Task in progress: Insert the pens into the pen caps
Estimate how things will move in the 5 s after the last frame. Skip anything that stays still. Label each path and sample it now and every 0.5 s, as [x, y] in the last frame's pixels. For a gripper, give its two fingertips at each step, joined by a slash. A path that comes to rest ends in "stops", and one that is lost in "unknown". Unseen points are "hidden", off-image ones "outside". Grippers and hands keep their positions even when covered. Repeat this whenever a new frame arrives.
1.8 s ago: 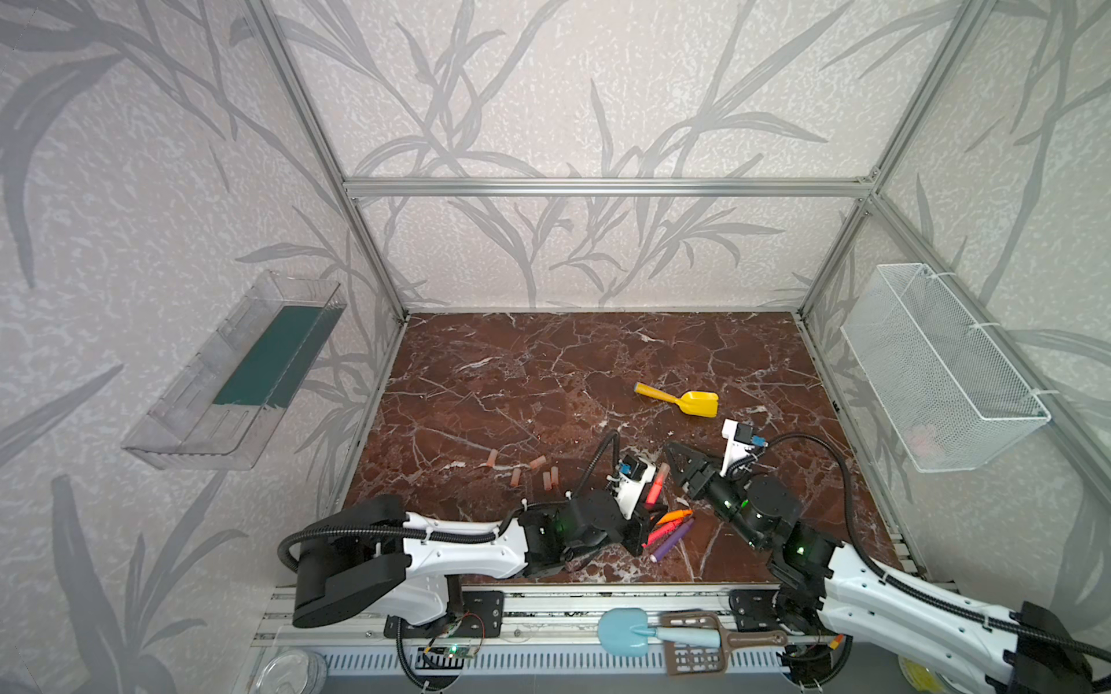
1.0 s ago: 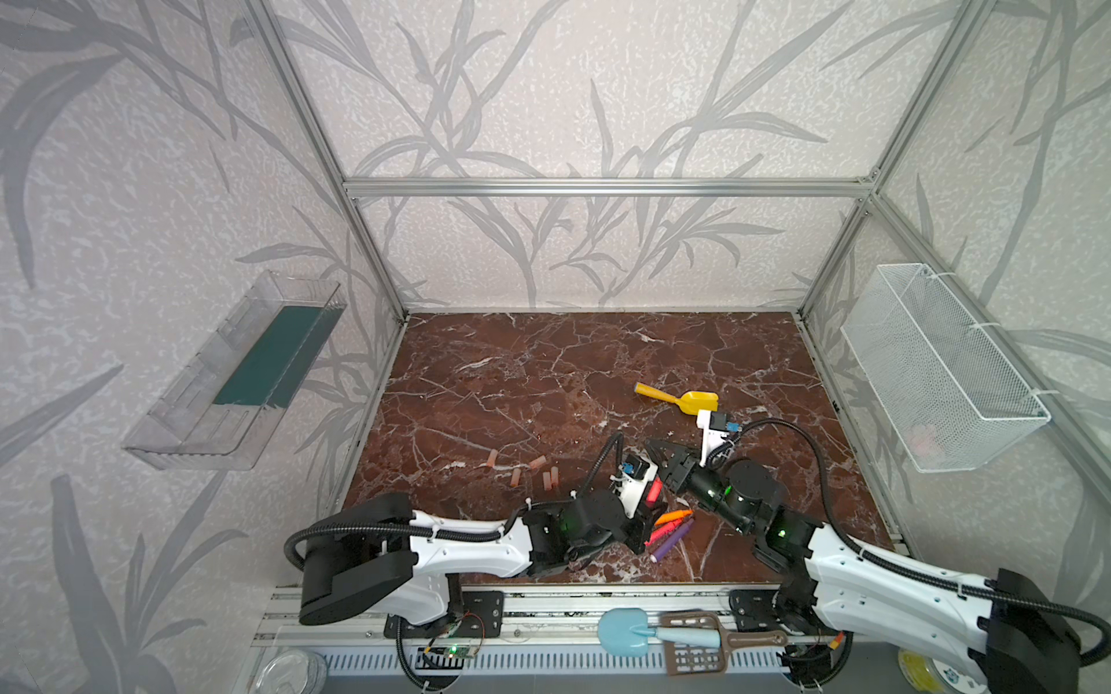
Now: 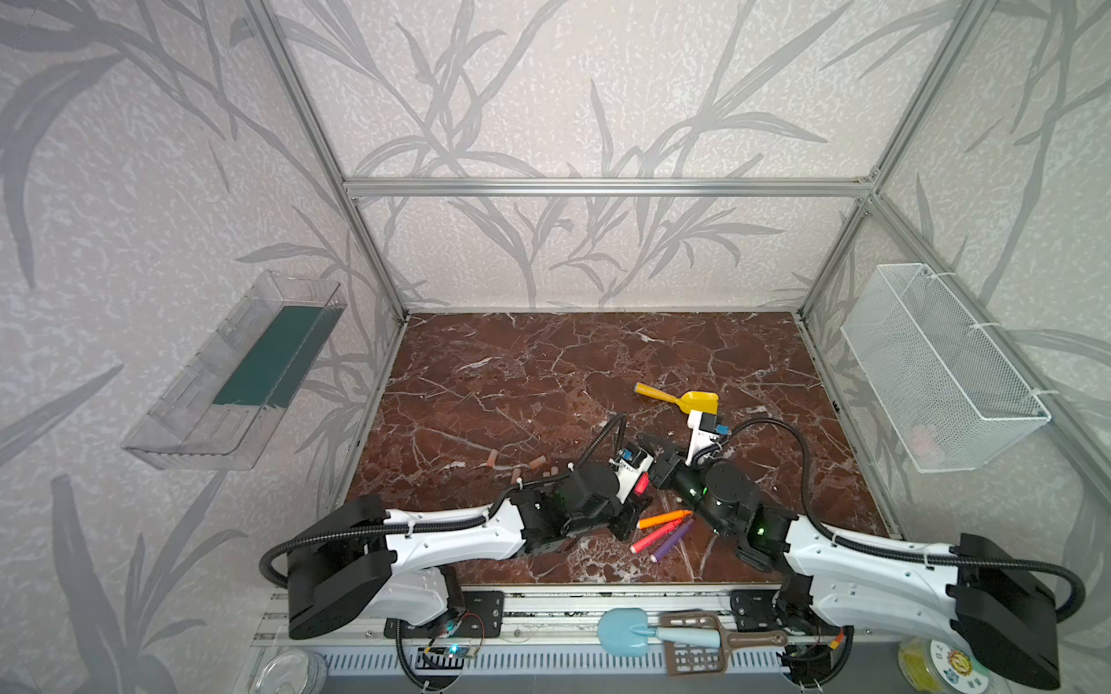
left gripper: [632, 494]/[644, 500] [628, 496]/[642, 503] [628, 498]/[641, 505] [630, 501]/[640, 507] [628, 491]/[639, 496] [628, 481]/[644, 488] [554, 465]/[575, 463] [536, 481]/[557, 481] [549, 509]/[565, 520] [552, 519]/[567, 533] [553, 523]/[566, 538]
right gripper: [637, 444]/[646, 437] [635, 444]/[644, 437] [636, 448]/[645, 441] [643, 461]/[652, 456] [641, 472]/[651, 468] [644, 462]/[656, 460] [649, 455]/[660, 455] [642, 448]/[654, 448] [644, 446]/[656, 448] [652, 445]/[663, 444] [667, 444]/[673, 432]

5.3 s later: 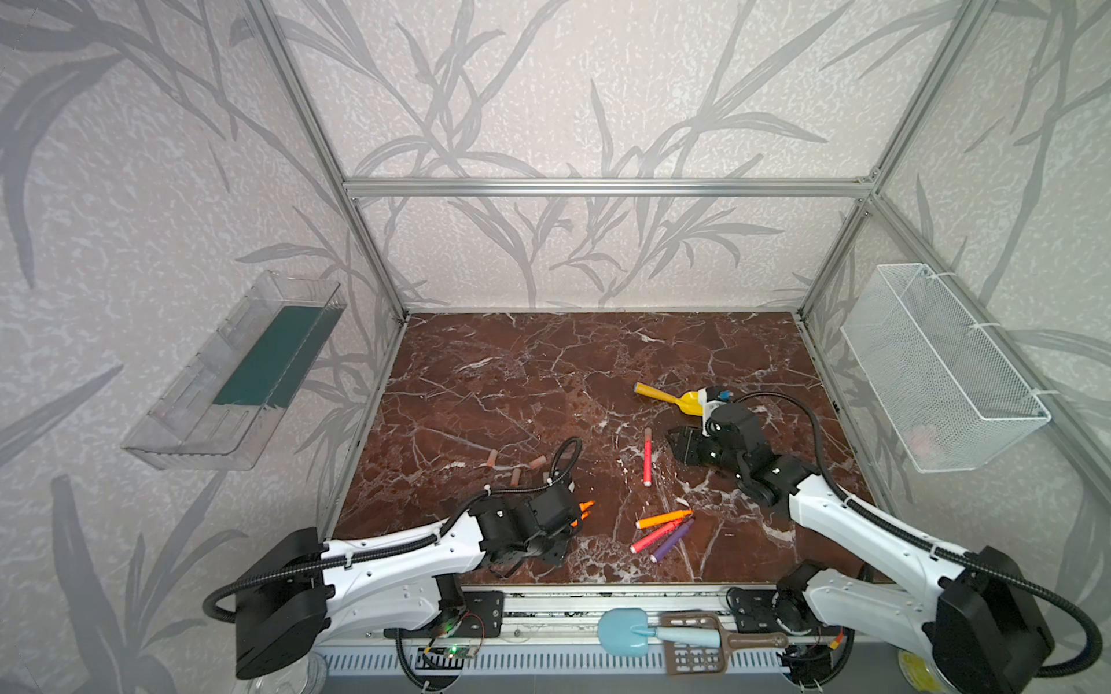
orange pen: [561, 529] hidden hidden hidden [601, 493] [615, 486] [618, 485] [618, 485] [617, 487] [614, 486] [603, 474]
left gripper: [555, 526]/[566, 540] [558, 525]/[567, 538] [560, 524]/[567, 536] [563, 524]/[570, 533] [584, 510]/[593, 516] [602, 498]/[613, 503] [606, 496]/[617, 501] [607, 496]/[618, 501] [608, 496]/[618, 503] [605, 496]/[615, 503] [596, 487]/[608, 491]
right gripper: [667, 442]/[673, 430] [667, 443]/[673, 432] [667, 444]/[673, 433] [668, 445]/[675, 435] [670, 449]/[675, 437] [644, 462]/[653, 450] [631, 472]/[641, 458] [624, 481]/[633, 465] [619, 487]/[627, 470] [614, 488]/[624, 470] [605, 485]/[615, 469]

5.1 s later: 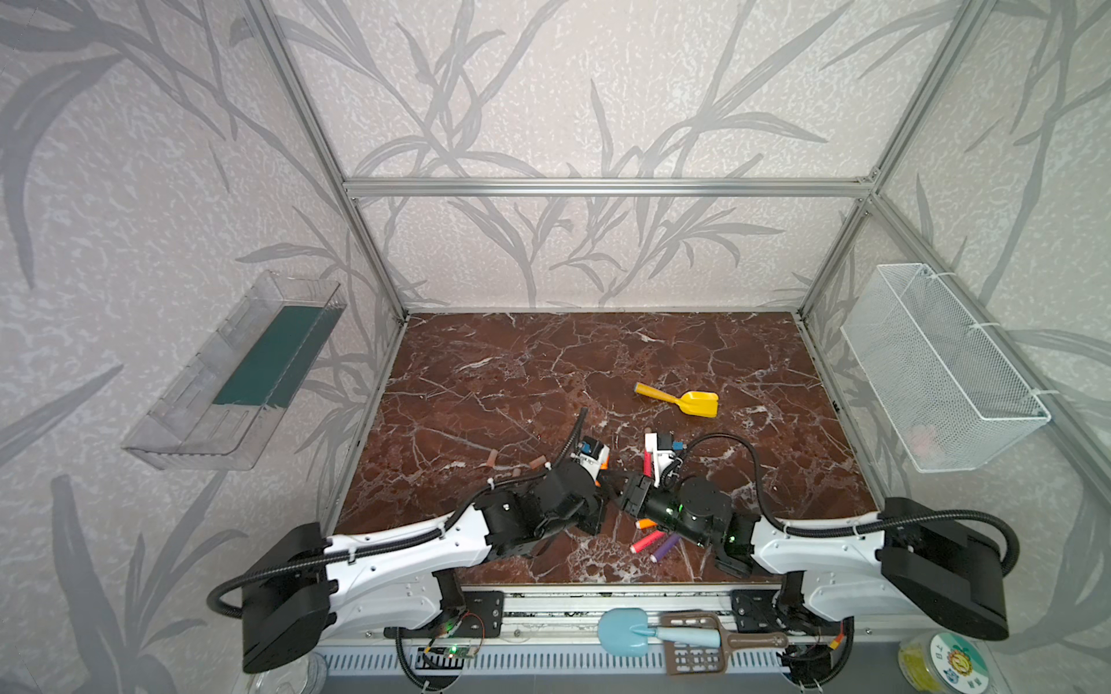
orange pen: [601, 470] [493, 408] [482, 416] [471, 423] [469, 425] [469, 425] [507, 431] [571, 465] [631, 494] [647, 498] [651, 497]
left gripper: [594, 484]/[606, 488] [495, 423]/[509, 420] [484, 431]/[498, 427] [473, 439]/[486, 434] [470, 441]/[484, 435] [470, 441]/[484, 435] [505, 446]/[519, 443] [565, 480]/[578, 482] [622, 510]/[635, 513] [638, 514]/[650, 517] [642, 512]/[654, 516]
right gripper: [602, 484]/[613, 468] [587, 468]/[595, 458] [569, 472]/[580, 465] [550, 476]/[564, 472] [548, 477]/[559, 475] [549, 477]/[559, 475] [599, 462]/[608, 459] [652, 452]/[659, 447] [672, 458]/[679, 453] [670, 462]/[677, 457] [660, 462]/[667, 457]

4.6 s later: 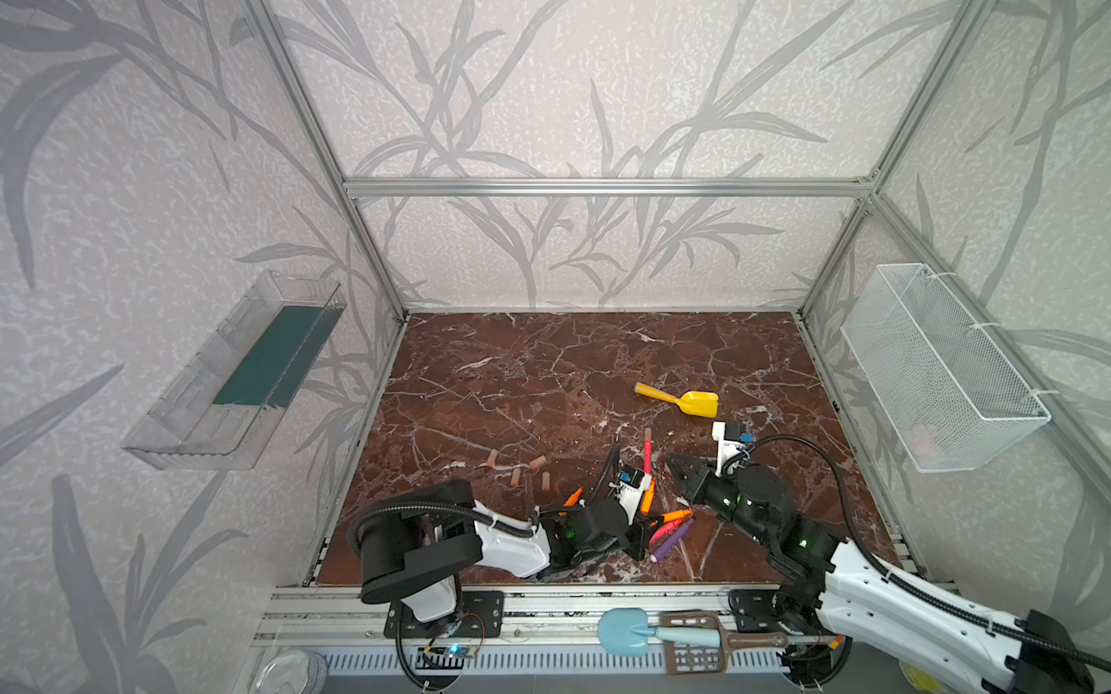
orange pen: [647, 498] [652, 496] [651, 491] [649, 485] [646, 482] [644, 479] [648, 488] [650, 496] [641, 493] [631, 489] [619, 489]
left gripper: [639, 514]/[651, 517] [643, 512]/[656, 516] [643, 506]/[655, 510] [642, 501]/[654, 504] [639, 498]/[651, 502] [637, 497]/[649, 500] [639, 503]/[651, 507] [640, 508]/[652, 513] [630, 505]/[643, 510] [621, 501]/[633, 507] [609, 501]/[621, 507]
right gripper: [668, 463]/[675, 458] [658, 462]/[665, 457] [655, 462]/[662, 456] [656, 461]/[663, 455] [661, 458]/[668, 451] [666, 455]/[673, 448] [654, 454]/[661, 447] [642, 453]/[650, 446] [631, 449]/[640, 442] [621, 446]/[630, 439] [619, 449]/[628, 442]

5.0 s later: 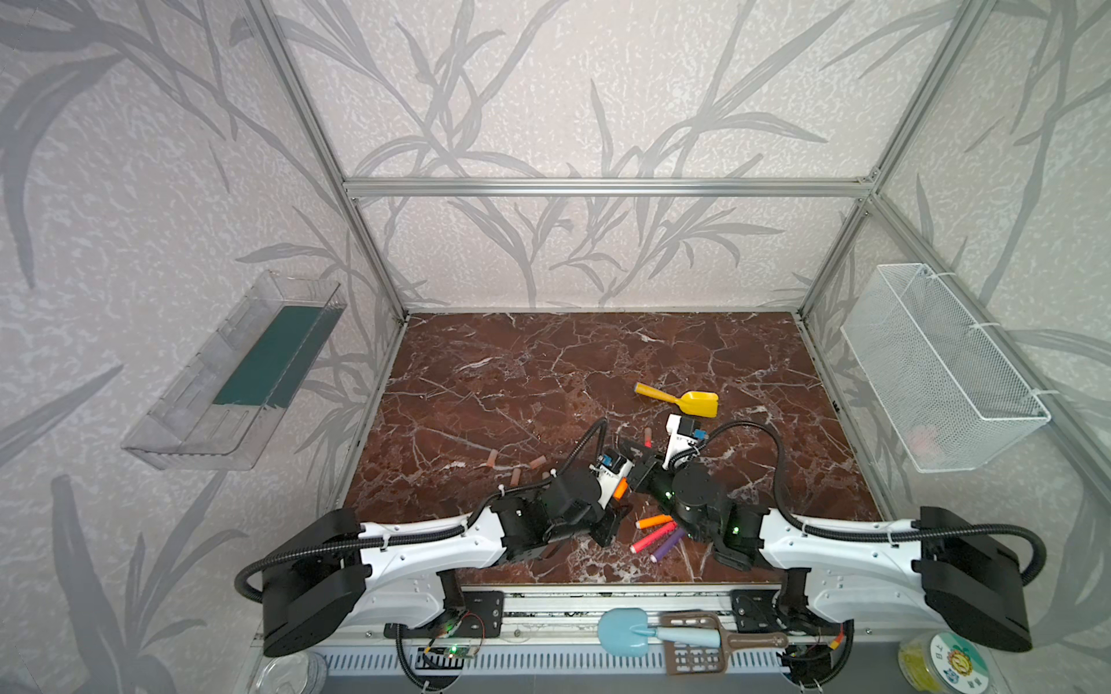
left gripper: [609, 501]/[621, 507] [607, 500]/[619, 507] [609, 500]/[621, 506] [609, 490]/[621, 496] [597, 481]/[612, 483] [573, 471]/[593, 469] [539, 480]/[560, 480] [546, 498]/[565, 507] [552, 506]/[570, 516] stops
right gripper: [620, 449]/[628, 442] [614, 446]/[623, 439] [619, 450]/[628, 443] [623, 461]/[632, 456] [627, 464]/[637, 462] [632, 460]/[644, 462] [621, 455]/[631, 457] [621, 455]/[635, 458] [632, 452]/[642, 446] [642, 452]/[650, 442] [649, 454]/[657, 444]

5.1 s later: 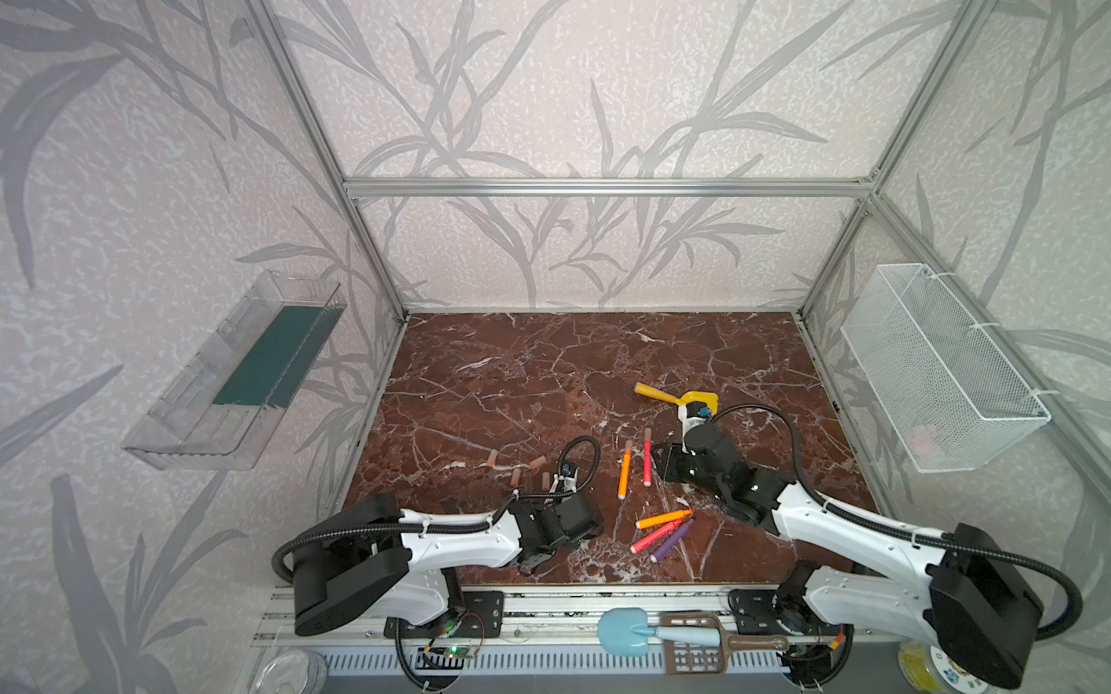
orange pen: hidden [578, 477] [584, 476] [592, 477] [598, 481] [600, 481] [591, 472] [544, 432] [489, 400] [475, 417] [477, 418]
left gripper: [557, 512]/[568, 519] [566, 496]/[577, 501] [573, 489]/[585, 494] [580, 490]/[590, 495] [584, 492]/[595, 498] [588, 492]/[598, 498] [582, 484]/[593, 489] [539, 449]/[552, 448] [488, 418]/[502, 414] [475, 436]/[489, 431] [476, 437]/[490, 432]
right gripper: [651, 455]/[658, 444] [626, 466]/[635, 455] [604, 478]/[614, 466] [594, 484]/[604, 471] [598, 481]/[608, 466] [599, 478]/[609, 463] [599, 474]/[609, 462] [602, 468]/[611, 457] [588, 466]/[598, 457] [545, 476]/[556, 471] [538, 481]/[554, 479]

